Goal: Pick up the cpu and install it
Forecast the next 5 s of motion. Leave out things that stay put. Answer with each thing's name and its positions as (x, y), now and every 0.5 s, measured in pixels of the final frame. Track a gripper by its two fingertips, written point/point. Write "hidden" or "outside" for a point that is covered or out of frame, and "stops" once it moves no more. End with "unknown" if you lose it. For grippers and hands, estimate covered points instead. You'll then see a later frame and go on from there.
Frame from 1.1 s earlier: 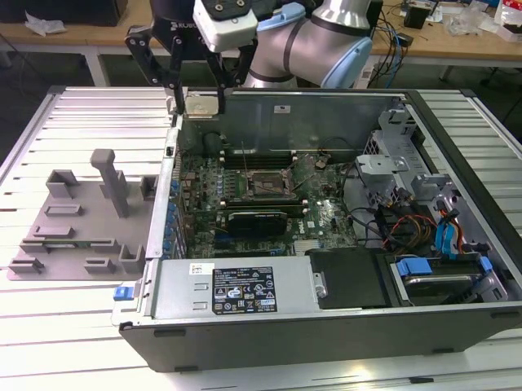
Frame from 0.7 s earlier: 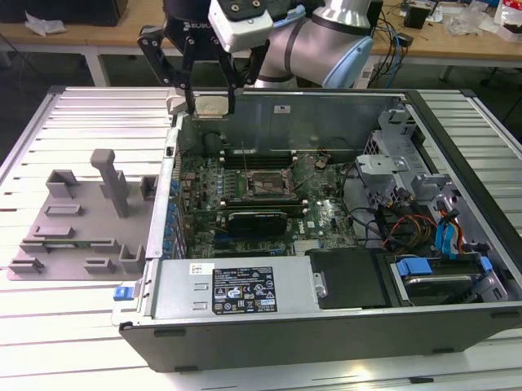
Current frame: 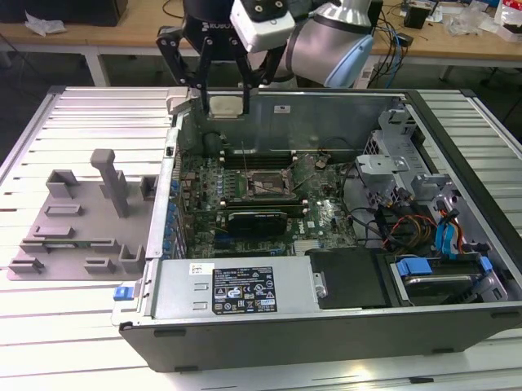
silver CPU chip: (226, 107) (242, 107) (252, 109) (252, 115) (252, 121) (252, 127) (251, 133) (251, 137) (252, 143) (254, 149) (259, 152)
gripper: (248, 115)/(215, 115) (267, 114)/(234, 115) (269, 114)/(236, 115) (269, 118)/(236, 119) (268, 128)/(236, 129) (268, 133)/(236, 134) (267, 139)/(236, 140) (267, 145)/(236, 145) (267, 150)/(237, 151) (268, 154)/(239, 154) (273, 156)/(243, 156)

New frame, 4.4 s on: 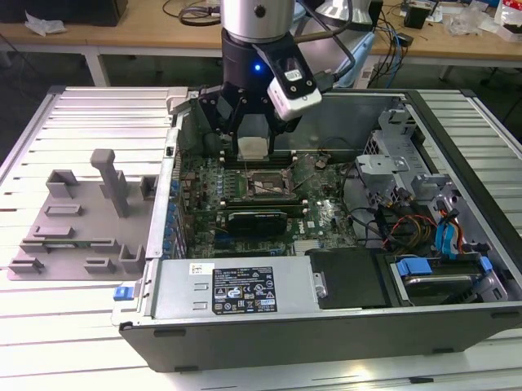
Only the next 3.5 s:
silver CPU chip: (253, 148) (258, 152) (263, 155) (267, 158) (270, 157) stops
gripper: (268, 154)/(239, 154) (272, 155)/(242, 156) (278, 160)/(249, 161) (281, 162)/(253, 163) (283, 161)/(256, 162) (284, 159)/(257, 160) stops

